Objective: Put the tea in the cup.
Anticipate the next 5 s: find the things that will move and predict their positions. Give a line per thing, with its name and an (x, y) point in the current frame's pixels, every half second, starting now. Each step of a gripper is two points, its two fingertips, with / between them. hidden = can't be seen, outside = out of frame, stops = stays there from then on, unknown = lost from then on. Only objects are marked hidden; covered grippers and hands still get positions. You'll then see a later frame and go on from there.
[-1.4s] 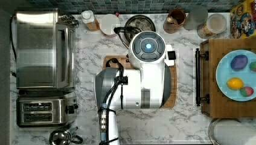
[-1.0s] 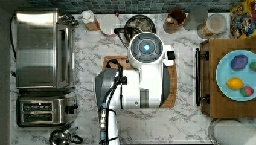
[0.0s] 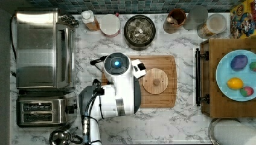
gripper: (127, 87)/(123, 86) (122, 91)/(119, 90) (123, 87)/(117, 86) (128, 88)/(112, 85) (128, 90)/(111, 86) (130, 91)/(113, 87) (129, 92)/(112, 89) stops

